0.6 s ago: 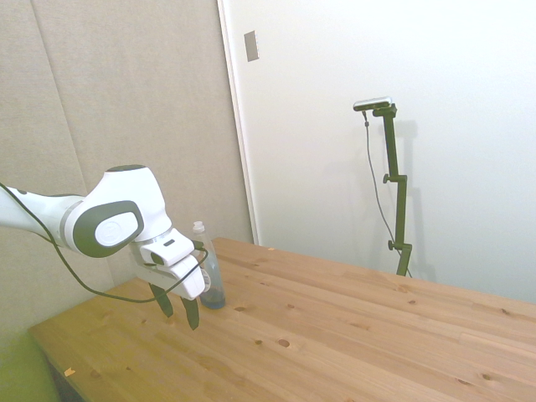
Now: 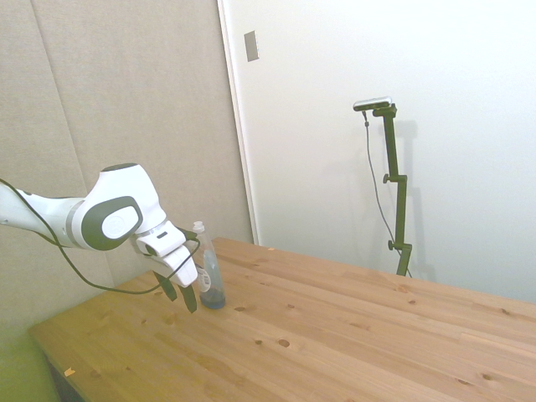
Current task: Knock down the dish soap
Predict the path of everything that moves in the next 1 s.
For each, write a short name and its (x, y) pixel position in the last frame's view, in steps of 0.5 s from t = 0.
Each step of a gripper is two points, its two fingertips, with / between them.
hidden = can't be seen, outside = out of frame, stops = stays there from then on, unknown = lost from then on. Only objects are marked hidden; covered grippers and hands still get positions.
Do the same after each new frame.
robot gripper: (193, 312)/(173, 300) (186, 287)/(175, 280) (208, 266)/(203, 264)

